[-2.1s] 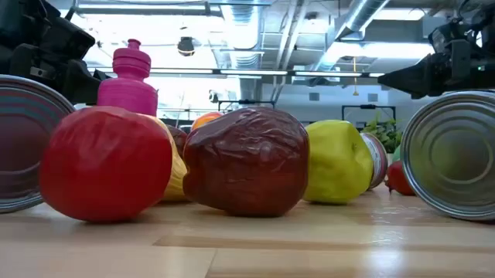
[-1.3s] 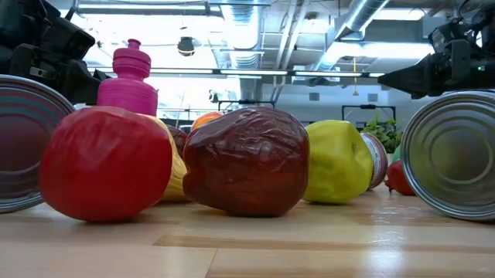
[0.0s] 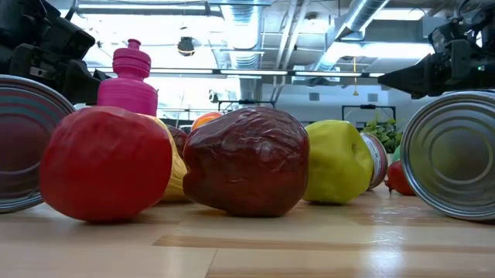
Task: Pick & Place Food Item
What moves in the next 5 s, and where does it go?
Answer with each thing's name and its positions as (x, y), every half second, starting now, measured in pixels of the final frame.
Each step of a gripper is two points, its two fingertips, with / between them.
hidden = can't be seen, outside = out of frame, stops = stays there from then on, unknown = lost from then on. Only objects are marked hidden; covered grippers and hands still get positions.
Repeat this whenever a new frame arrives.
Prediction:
robot's left gripper: (130, 101)/(126, 100) (130, 100)/(126, 100) (144, 46)/(144, 44) (122, 2)/outside (122, 2)/outside (143, 14)/(143, 11) (184, 1)/(184, 1) outside outside outside (150, 5)/outside
robot's right gripper: (378, 81)/(378, 81) (378, 81)/(378, 81) (378, 68)/(378, 69) (380, 54)/(380, 55) (380, 55)/(380, 55) (380, 55)/(380, 55) (380, 55)/(380, 55) (380, 55)/(380, 55) (380, 55)/(380, 56) (379, 62)/(379, 63) (379, 63)/(379, 63)

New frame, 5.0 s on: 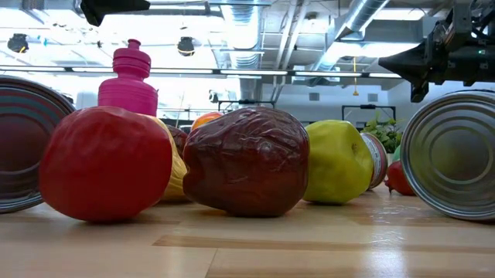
robot's left gripper: (150, 5)/outside (151, 7)/outside (150, 10)/outside (150, 12)/outside (150, 12)/outside (147, 20)/outside (143, 44)/(139, 19) (140, 57)/(135, 35) stops

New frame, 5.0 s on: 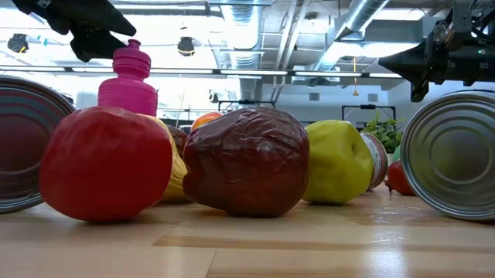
robot's left gripper: (139, 57)/(136, 34) (141, 64)/(140, 44) (145, 62)/(144, 41) (145, 62)/(144, 41) (145, 62)/(144, 40) (145, 62)/(144, 40) (145, 62)/(144, 40) (145, 62)/(144, 40) (145, 62)/(144, 40) (145, 61)/(144, 42) (145, 58)/(144, 45)

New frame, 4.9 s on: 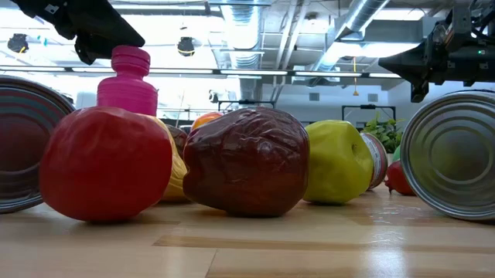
pink plastic bottle: (127, 119) (127, 118) (125, 118) (122, 117) (139, 95) (160, 70) (181, 46) (197, 61) (203, 73) (179, 95) (157, 119)
robot's left gripper: (145, 58)/(144, 45) (145, 57)/(145, 46) (145, 56)/(145, 47) (143, 53)/(143, 47) (144, 44)/(143, 40) (164, 4)/(164, 0) outside (196, 17)/(199, 15) (201, 32)/(203, 31) (179, 61)/(182, 61) (161, 85)/(164, 84)
robot's right gripper: (379, 63)/(379, 64) (379, 63)/(379, 64) (379, 63)/(379, 64) (379, 63)/(379, 64) (379, 63)/(379, 64) (379, 62)/(379, 63) (380, 55)/(380, 56) (381, 52)/(381, 52) (381, 52)/(381, 52) (381, 59)/(381, 59) (383, 56)/(383, 56)

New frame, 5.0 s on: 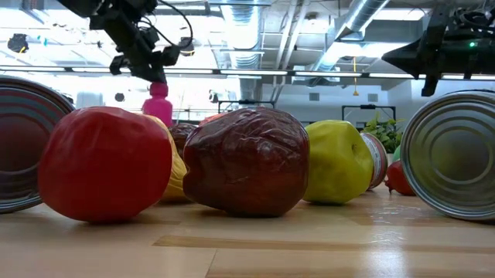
pink plastic bottle: (157, 118) (152, 131) (152, 133) (152, 137) stops
robot's left gripper: (161, 84)/(164, 83) (155, 99)/(159, 99) (156, 97)/(159, 97) (154, 102)/(159, 102) (151, 102)/(163, 102) (157, 75)/(177, 72) (178, 40)/(190, 30) (196, 24)/(202, 12) (206, 9)/outside outside (211, 8)/outside

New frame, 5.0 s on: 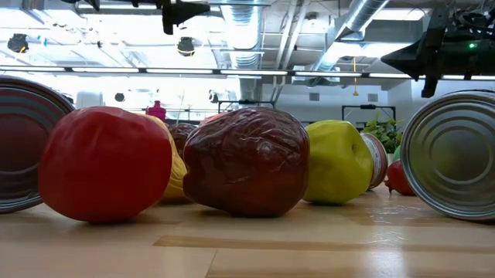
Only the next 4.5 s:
robot's left gripper: (211, 8)/outside (229, 6)/outside outside outside outside outside (278, 31)/outside (294, 63)/(328, 13) (288, 58)/(317, 15) (239, 69)/(272, 38)
robot's right gripper: (382, 58)/(382, 58) (382, 57)/(382, 57) (382, 58)/(382, 58) (381, 63)/(381, 64) (381, 63)/(381, 63) (380, 66)/(380, 67) (379, 74)/(379, 75) (379, 85)/(379, 86) stops

